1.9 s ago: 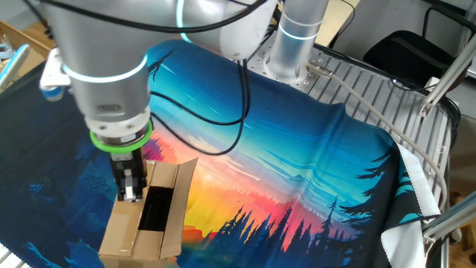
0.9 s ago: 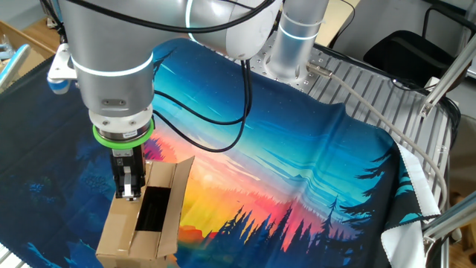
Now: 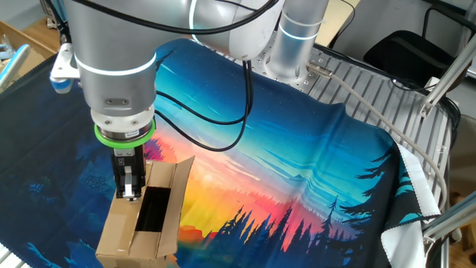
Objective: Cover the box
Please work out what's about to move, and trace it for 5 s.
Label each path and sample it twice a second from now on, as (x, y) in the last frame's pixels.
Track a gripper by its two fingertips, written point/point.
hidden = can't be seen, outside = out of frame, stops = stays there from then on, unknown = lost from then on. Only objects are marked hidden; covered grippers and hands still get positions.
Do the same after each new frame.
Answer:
black two-finger gripper: (131, 199)/(132, 194) (132, 199)/(134, 194) (132, 200)/(134, 195) (138, 202)/(140, 197) (148, 200)/(150, 195) (151, 190)/(153, 185) (155, 180)/(156, 175) (159, 179)/(159, 174) (164, 179)/(162, 174) (172, 179)/(169, 175) (189, 187)/(186, 183)

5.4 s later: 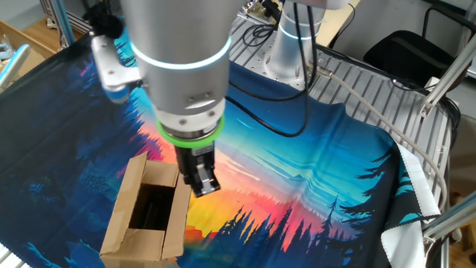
black two-finger gripper: (204, 194)/(200, 189) (210, 195)/(206, 190) (210, 199)/(206, 195) (206, 202)/(202, 197) (203, 203)/(199, 199) (200, 207)/(196, 203) (189, 207)/(185, 202) (185, 206)/(182, 202) (194, 211)/(191, 207) (203, 213)/(200, 208) (201, 214)/(198, 209)

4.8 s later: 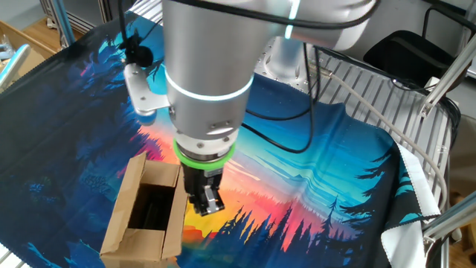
black two-finger gripper: (207, 213)/(204, 208) (192, 215)/(188, 211) (184, 215)/(180, 211) (181, 216)/(177, 212) (180, 214)/(176, 210) (179, 211)/(175, 207) (178, 213)/(175, 208) stops

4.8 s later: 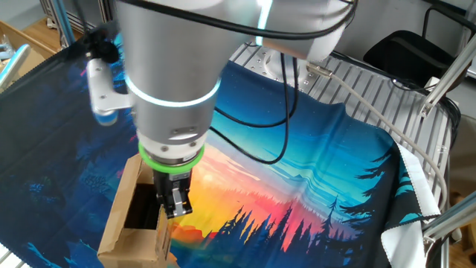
black two-finger gripper: (176, 215)/(173, 211) (175, 215)/(172, 210) (168, 216)/(165, 212) (160, 218)/(159, 213) (155, 220)/(153, 214) (153, 223)/(152, 218) (150, 221)/(150, 216) (148, 215)/(148, 209) (143, 207)/(143, 202) (134, 207)/(134, 202) (129, 217)/(130, 212)

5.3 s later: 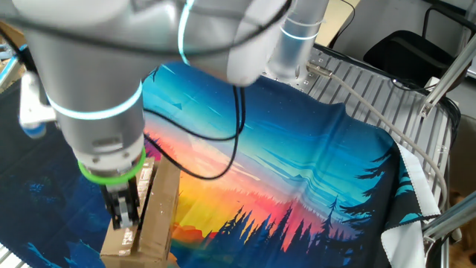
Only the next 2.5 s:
black two-finger gripper: (127, 227)/(128, 222) (129, 232)/(129, 227) (121, 225)/(122, 220) (126, 216)/(127, 211) (132, 206)/(133, 201) (137, 197)/(138, 192)

